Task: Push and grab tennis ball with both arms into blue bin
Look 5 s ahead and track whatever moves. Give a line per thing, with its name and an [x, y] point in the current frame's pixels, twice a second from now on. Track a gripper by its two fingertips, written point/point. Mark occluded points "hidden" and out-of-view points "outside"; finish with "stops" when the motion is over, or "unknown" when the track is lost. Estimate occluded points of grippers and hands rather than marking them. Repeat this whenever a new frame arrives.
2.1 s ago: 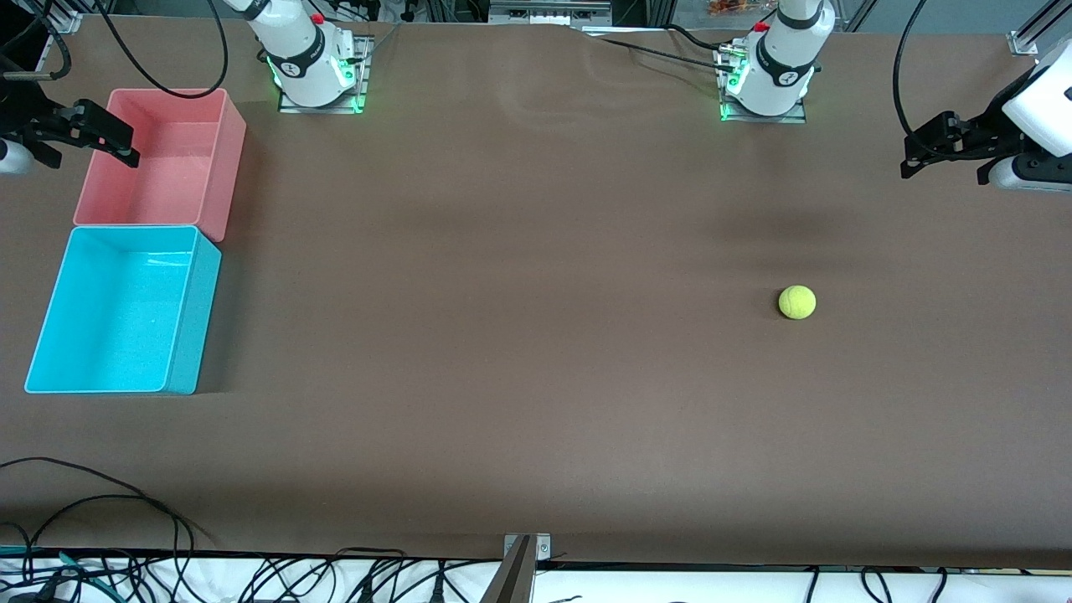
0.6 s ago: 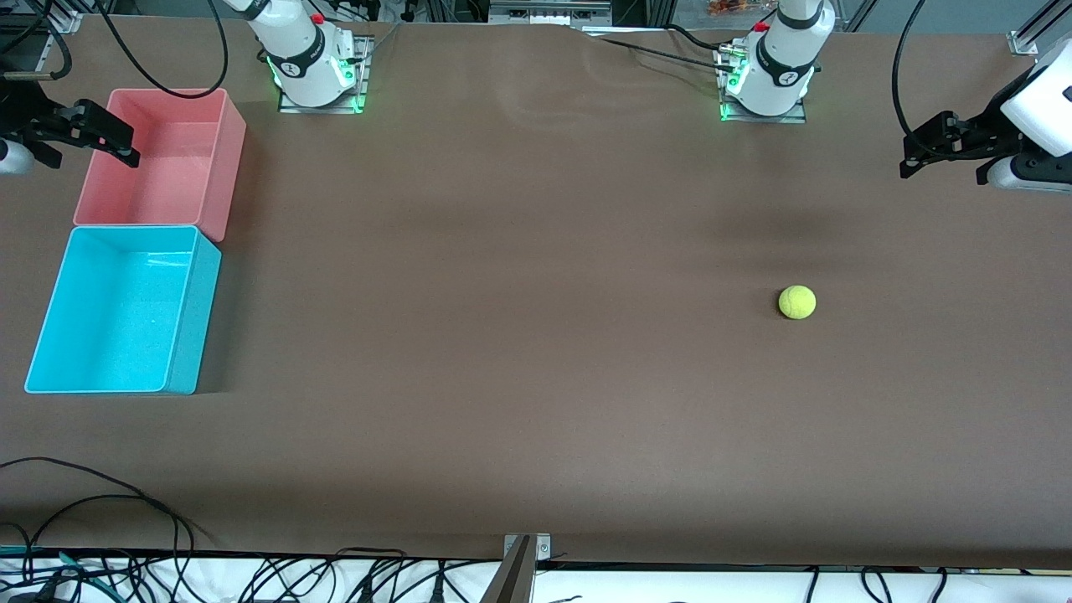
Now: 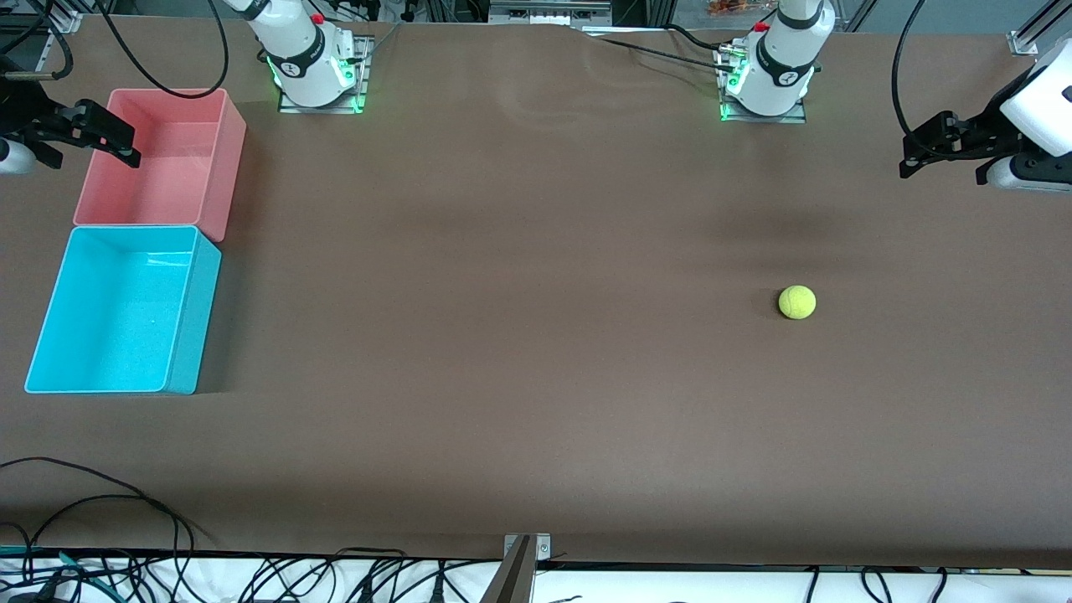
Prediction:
robot's left gripper: [904, 170]/[974, 176] [903, 170]/[973, 176] [898, 169]/[968, 176] [898, 169]/[968, 176] [898, 169]/[968, 176] [899, 168]/[969, 175] [892, 167]/[961, 174] [881, 179]/[948, 187] [872, 195]/[935, 201] [873, 215]/[930, 219] [850, 239]/[903, 242]

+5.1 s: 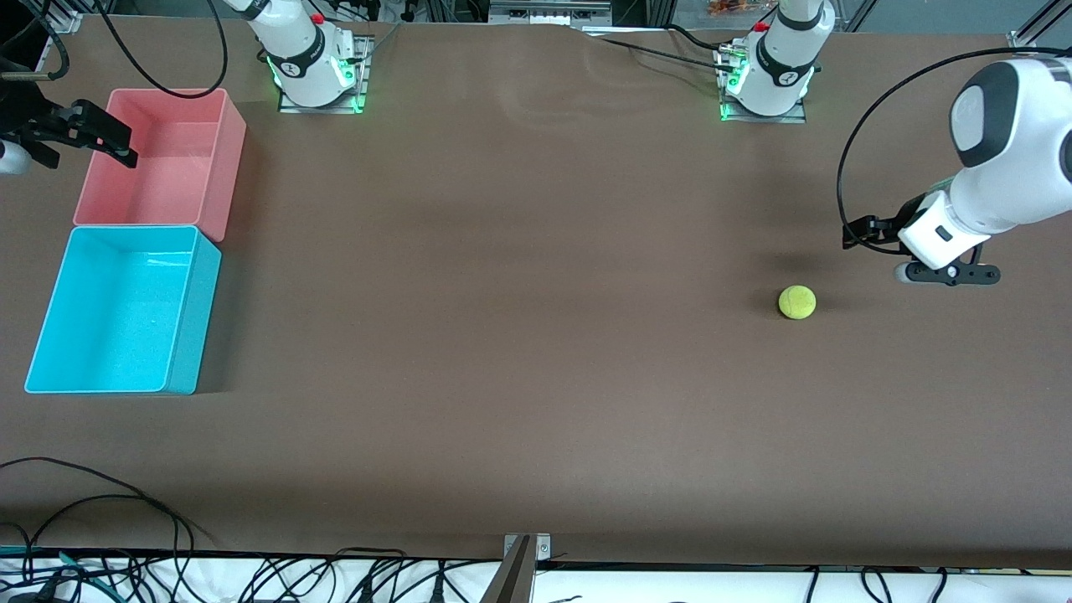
yellow tennis ball: [797, 301] [797, 301] [797, 301] [797, 301] [797, 301] [797, 301] [797, 301] [797, 301] [797, 301] [793, 302] [728, 306]
robot's left gripper: [845, 242]/[897, 245] [820, 252]/[867, 254] [822, 252]/[846, 254] [835, 254]/[835, 254] [844, 268]/[844, 268] [839, 284]/[839, 284] [832, 294]/[832, 294] [831, 303]/[831, 303] [819, 305]/[819, 305] [815, 305]/[815, 305] [751, 307]/[752, 307]

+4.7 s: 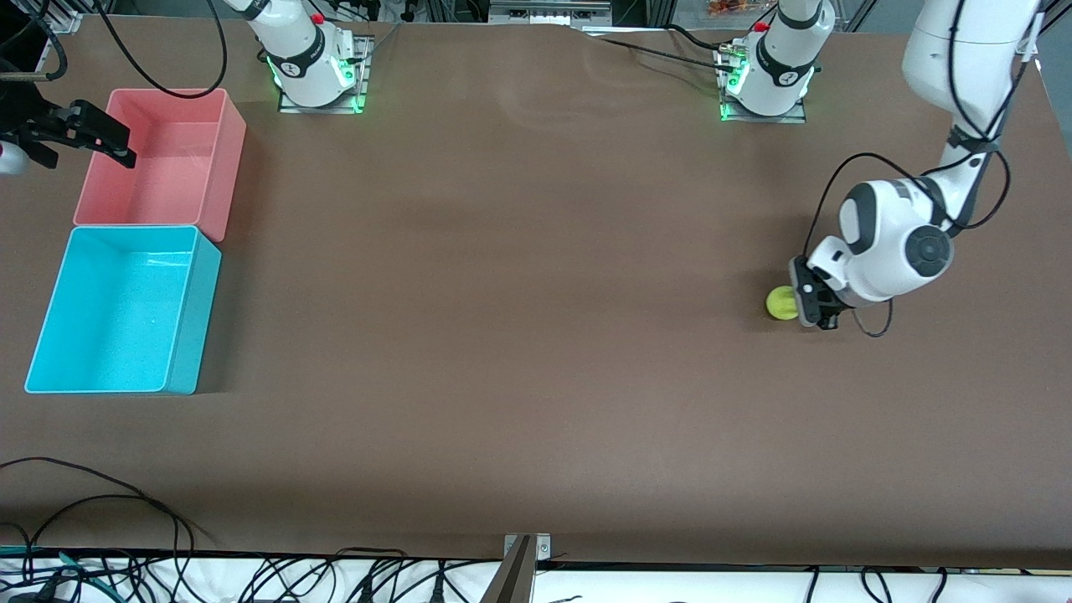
yellow tennis ball: [784, 303] [674, 308] [550, 307] [452, 301] [365, 292] [297, 283] [239, 276] stops
robot's left gripper: [800, 307]/[800, 307] [709, 301]/[709, 301] [715, 306]/[715, 306] [714, 306]/[714, 306] [714, 306]/[714, 306] [716, 307]/[716, 307] [764, 296]/[771, 316] [778, 266]/[795, 308] [833, 248]/[861, 293] [885, 237]/[922, 283] [914, 201]/[961, 247]
robot's right gripper: [57, 161]/[130, 161] [57, 161]/[129, 161] [57, 162]/[129, 161] [57, 162]/[129, 162] [62, 166]/[134, 166] [70, 166]/[141, 165] [77, 164]/[147, 162] [88, 163]/[157, 161] [127, 187]/[193, 182] [137, 207]/[202, 203] [128, 214]/[194, 211]

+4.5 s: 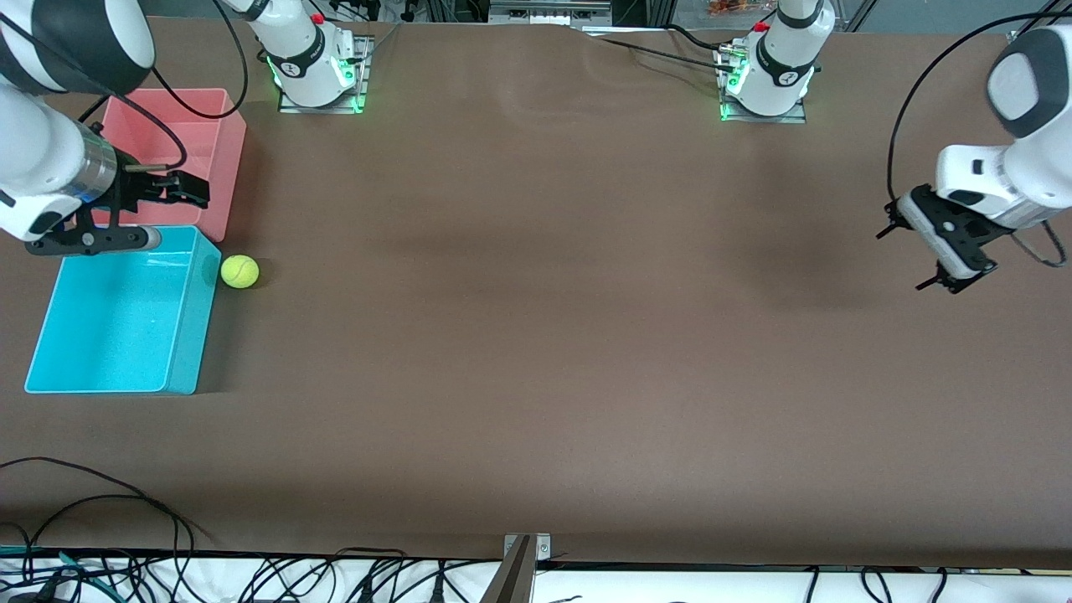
yellow tennis ball: [239, 271] [239, 271] [239, 271] [240, 271] [241, 271] [242, 272] [242, 273] [241, 273] [234, 273] [211, 271] [188, 270]
robot's left gripper: [883, 238]/[918, 285] [911, 204]/[957, 250] [938, 159]/[999, 200] [916, 154]/[986, 180] [915, 150]/[990, 165] [897, 162]/[969, 171] [894, 168]/[967, 177] [893, 167]/[966, 177] [887, 166]/[960, 177] [882, 164]/[955, 176] [876, 163]/[949, 176]
robot's right gripper: [137, 206]/[201, 202] [129, 214]/[195, 210] [135, 235]/[199, 231] [165, 255]/[223, 247] [204, 267]/[255, 257] [218, 272]/[267, 262] [214, 278]/[262, 268] [213, 280]/[260, 271] [223, 278]/[257, 271] [216, 285]/[249, 278] [179, 278]/[215, 268]

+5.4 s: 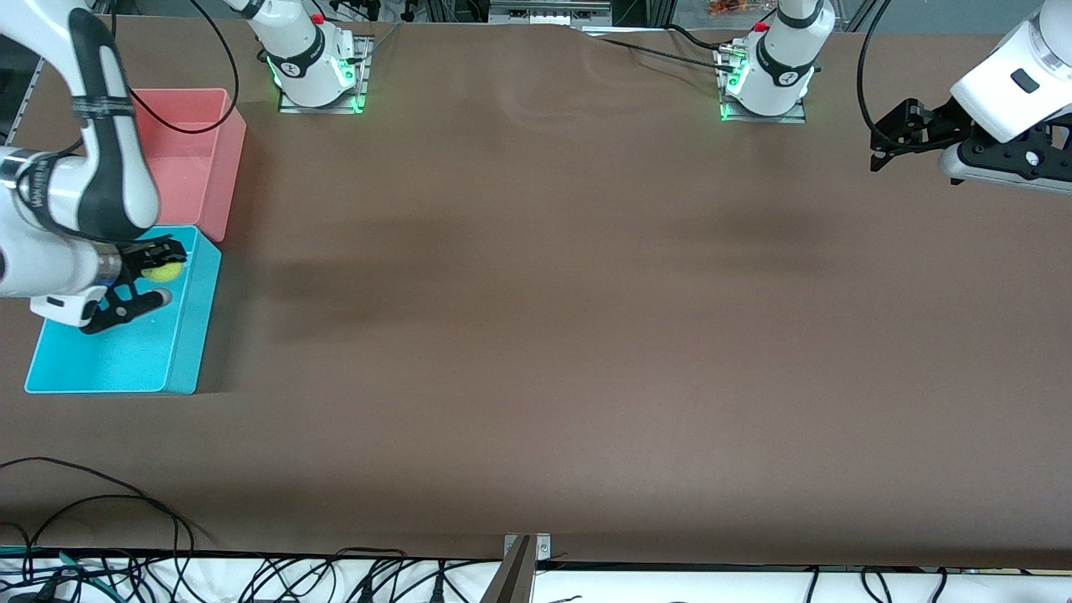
robot's right gripper: [147, 271]/[179, 258] [143, 267]/[169, 251] [163, 267]/[183, 251] [162, 273]/[189, 251] [155, 278]/[183, 255] [109, 285]/[142, 262] [43, 279]/[89, 259] [14, 270]/[68, 253] [1, 259]/[62, 257] [2, 234]/[67, 240] [39, 207]/[103, 213]

